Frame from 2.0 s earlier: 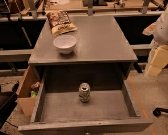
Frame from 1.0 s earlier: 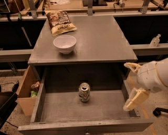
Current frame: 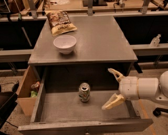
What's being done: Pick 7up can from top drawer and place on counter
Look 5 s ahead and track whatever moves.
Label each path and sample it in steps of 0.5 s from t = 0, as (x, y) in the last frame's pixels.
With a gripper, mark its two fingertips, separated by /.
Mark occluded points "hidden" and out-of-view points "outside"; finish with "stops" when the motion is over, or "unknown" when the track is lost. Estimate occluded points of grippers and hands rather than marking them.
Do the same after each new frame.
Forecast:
silver and green 7up can: (84, 92) (84, 92) (84, 92) (84, 92) (83, 91) (81, 88) (80, 86) (79, 86) (79, 86) (80, 85) (82, 86)
white robot gripper with yellow fingers: (108, 69)/(103, 108) (104, 69)/(98, 105) (99, 70)/(93, 102) (94, 73)/(90, 99) (90, 76)/(87, 94) (86, 81)/(85, 88) (85, 83)/(84, 85) (84, 83)/(83, 85) (84, 83)/(83, 85) (85, 80)/(83, 95) (90, 75)/(86, 103)

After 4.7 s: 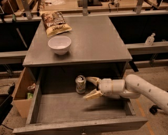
silver and green 7up can: (81, 84) (82, 86) (81, 86) (81, 86) (81, 86) (81, 86) (81, 86) (81, 85) (81, 85) (88, 80) (101, 68)
white robot gripper with yellow fingers: (86, 78)/(83, 98) (90, 73)/(86, 102) (91, 69)/(86, 100) (89, 68)/(82, 97) (87, 70)/(80, 95) (84, 73)/(78, 93) (81, 76)/(76, 91) (80, 77)/(76, 88) (80, 77)/(76, 87) (88, 71)/(83, 82) (101, 59)/(96, 70)

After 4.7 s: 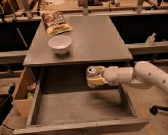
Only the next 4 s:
silver and green 7up can: (92, 77) (106, 64) (109, 52) (106, 39) (104, 26) (93, 22) (88, 24) (86, 27) (86, 27)
white robot gripper with yellow fingers: (91, 68)/(87, 79) (106, 55)/(100, 65) (109, 42)/(103, 52) (107, 29)/(100, 39) (104, 16)/(98, 25) (94, 13)/(88, 21) (88, 17)/(83, 24) (86, 20)/(81, 26) (87, 21)/(81, 27)

